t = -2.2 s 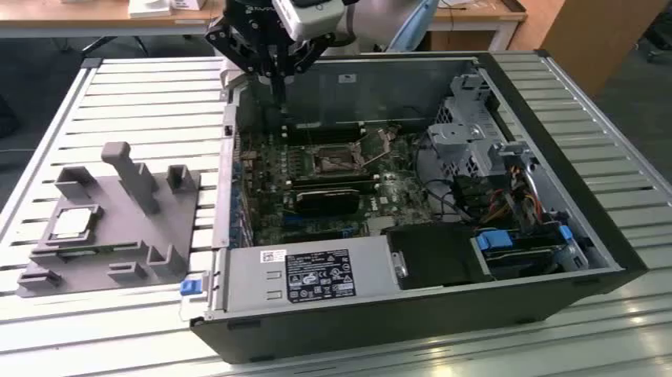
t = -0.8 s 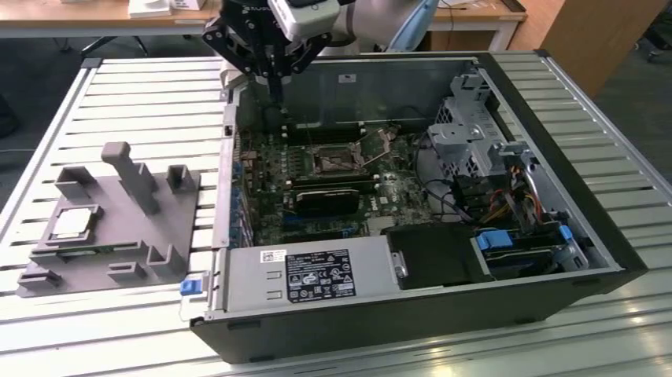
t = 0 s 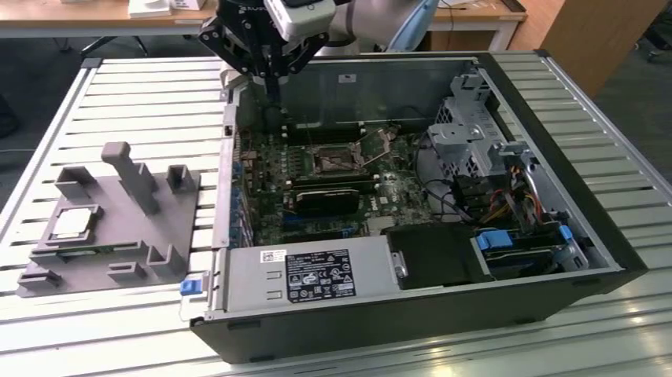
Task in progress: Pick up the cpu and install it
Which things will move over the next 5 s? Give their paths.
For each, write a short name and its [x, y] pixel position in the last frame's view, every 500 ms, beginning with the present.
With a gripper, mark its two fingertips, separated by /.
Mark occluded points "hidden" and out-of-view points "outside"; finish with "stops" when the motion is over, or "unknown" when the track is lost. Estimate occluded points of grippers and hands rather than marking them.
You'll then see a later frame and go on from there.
gripper: [277, 113]/[277, 113] [275, 113]/[275, 113] [274, 113]/[273, 113] [272, 113]/[271, 113] [269, 113]/[269, 113] [267, 114]/[267, 114] [265, 114]/[265, 114] [264, 114]/[264, 114] [262, 114]/[262, 114] [259, 114]/[259, 114] [257, 114]/[256, 114]

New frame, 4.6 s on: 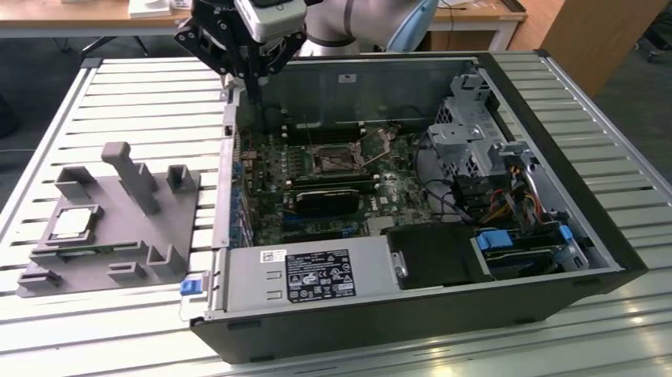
gripper: [259, 114]/[258, 114] [256, 114]/[255, 114] [252, 115]/[252, 115] [248, 115]/[247, 115] [244, 115]/[244, 115] [240, 116]/[240, 116] [236, 117]/[235, 117] [232, 117]/[231, 117] [229, 117]/[228, 117] [225, 118]/[225, 118] [221, 118]/[220, 118]

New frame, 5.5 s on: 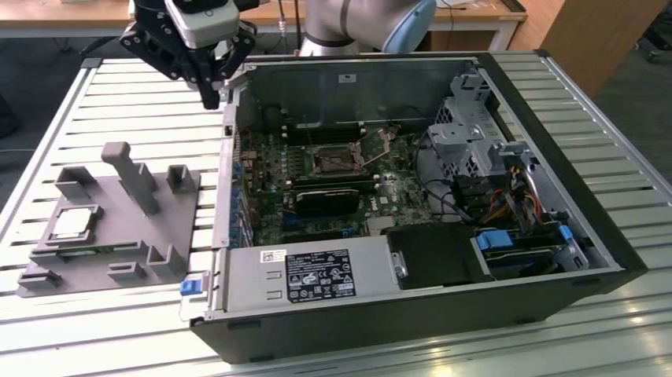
gripper: [217, 119]/[217, 119] [213, 120]/[213, 120] [208, 121]/[208, 121] [203, 122]/[202, 122] [199, 122]/[198, 122] [194, 123]/[194, 123] [190, 124]/[189, 124] [186, 124]/[185, 124] [182, 125]/[181, 125] [177, 125]/[177, 125] [173, 126]/[173, 126]

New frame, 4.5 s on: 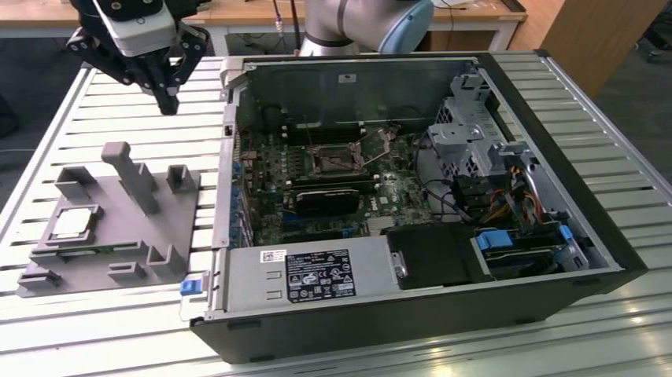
gripper: [177, 125]/[177, 125] [173, 126]/[173, 126] [169, 126]/[168, 126] [164, 127]/[164, 127] [160, 128]/[160, 128] [156, 128]/[155, 128] [150, 129]/[150, 129] [142, 130]/[142, 130] [137, 131]/[136, 131] [132, 131]/[132, 131] [127, 132]/[127, 132]

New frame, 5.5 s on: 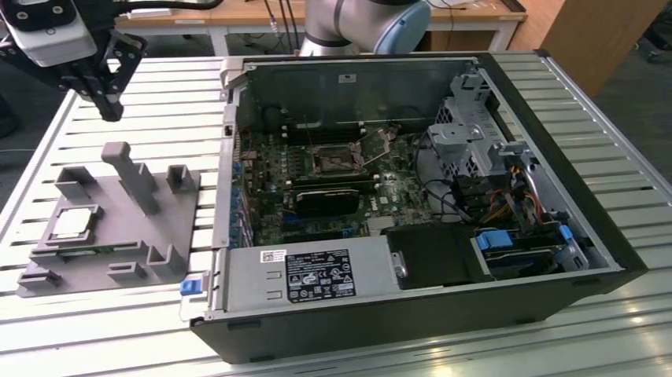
gripper: [123, 133]/[122, 133] [118, 133]/[117, 133] [113, 134]/[113, 134] [108, 135]/[107, 135] [103, 136]/[102, 136] [97, 137]/[96, 137] [91, 138]/[91, 138] [85, 140]/[84, 140] [77, 141]/[76, 141] [70, 142]/[70, 142] [65, 143]/[64, 143]

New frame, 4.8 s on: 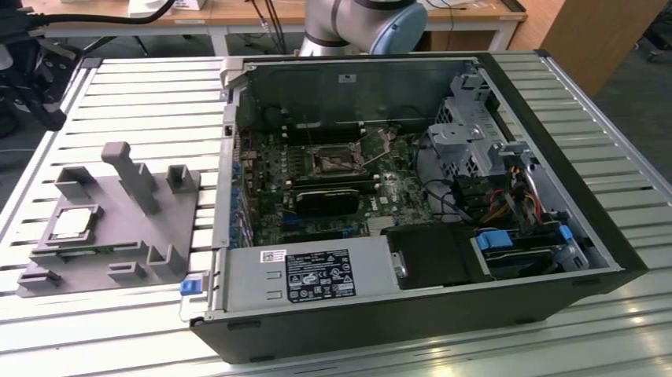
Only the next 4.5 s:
gripper: [67, 143]/[66, 143] [62, 143]/[61, 143] [57, 144]/[57, 144] [51, 146]/[51, 146] [45, 147]/[45, 147] [39, 147]/[38, 147] [32, 148]/[32, 148] [24, 149]/[24, 149] [19, 150]/[18, 150] [16, 151]/[15, 151]

